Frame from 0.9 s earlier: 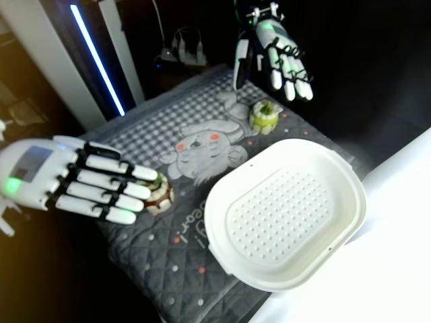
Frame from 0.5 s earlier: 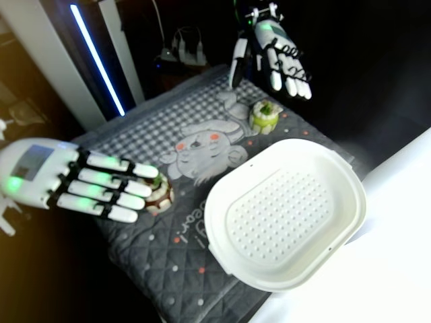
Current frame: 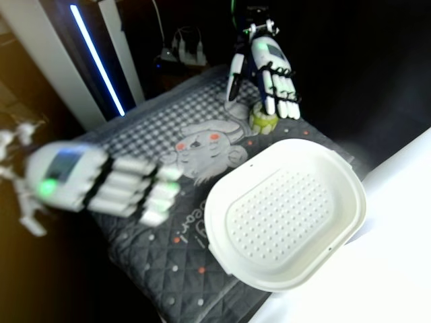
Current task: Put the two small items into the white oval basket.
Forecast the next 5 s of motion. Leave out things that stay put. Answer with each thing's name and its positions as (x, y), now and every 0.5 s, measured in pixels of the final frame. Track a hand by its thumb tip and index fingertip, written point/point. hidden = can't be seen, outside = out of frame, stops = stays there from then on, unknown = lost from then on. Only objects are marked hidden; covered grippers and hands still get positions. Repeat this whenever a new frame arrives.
brown and cream toy cake: hidden hidden (157, 194) hidden hidden (255, 188) hidden (301, 162) stops
green toy cake: (265, 117) (265, 117) (263, 116) (260, 105) (260, 90) (302, 113) (300, 155) (295, 246) (259, 222) (259, 217) (258, 213)
left robot hand: (147, 178)/(181, 172) (155, 176)/(191, 168) (155, 181)/(188, 179) (148, 183)/(172, 182) (143, 186)/(166, 182) (248, 183)/(306, 145) (246, 219)/(273, 188) (271, 234)/(298, 178) (201, 190)/(248, 113) (146, 153)/(198, 67) (92, 117)/(147, 20)
right robot hand: (229, 101)/(271, 114) (233, 98)/(274, 111) (241, 111)/(265, 127) (242, 112)/(263, 122) (240, 103)/(257, 106) (280, 132)/(308, 133) (279, 157)/(321, 167) (272, 137)/(356, 162) (285, 74)/(364, 57) outside outside

